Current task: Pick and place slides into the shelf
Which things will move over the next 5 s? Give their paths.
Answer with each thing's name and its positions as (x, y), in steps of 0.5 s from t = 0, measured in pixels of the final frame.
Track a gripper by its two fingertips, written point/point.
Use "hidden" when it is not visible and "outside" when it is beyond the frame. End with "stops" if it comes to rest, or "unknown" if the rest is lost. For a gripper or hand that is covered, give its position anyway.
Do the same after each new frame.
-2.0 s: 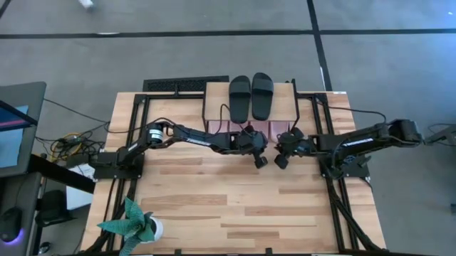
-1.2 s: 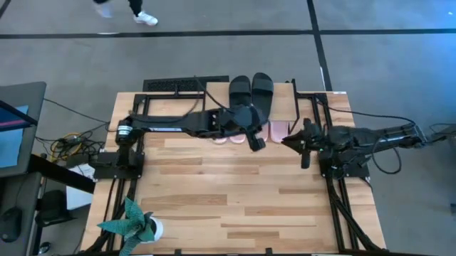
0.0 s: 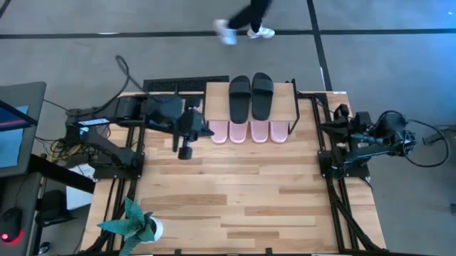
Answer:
robot's left gripper: (214, 135)/(214, 135) (200, 135)/(200, 135) (190, 142)/(190, 142) (183, 148)/(183, 148) (177, 151)/(177, 151) (172, 151)/(172, 151) (172, 146)/(172, 146) (173, 151)/(173, 151) stops
robot's right gripper: (321, 127)/(320, 124) (319, 128)/(319, 126) (316, 131)/(316, 129) (316, 131)/(316, 129) (317, 131)/(317, 128) (317, 131)/(317, 128) (317, 130)/(317, 128) (316, 129)/(315, 126) (306, 133)/(306, 130) (303, 136)/(302, 133) (293, 140)/(293, 138)

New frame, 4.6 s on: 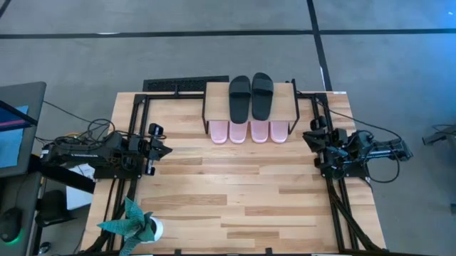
robot's left gripper: (172, 150)/(172, 150) (172, 152)/(172, 152) (177, 159)/(177, 159) (173, 162)/(173, 162) (175, 159)/(175, 159) (176, 163)/(176, 163) stops
robot's right gripper: (303, 135)/(303, 133) (292, 141)/(292, 139) (285, 147)/(285, 145) (285, 145)/(285, 143) (285, 144)/(285, 142) (285, 143)/(285, 141) (285, 150)/(285, 148) stops

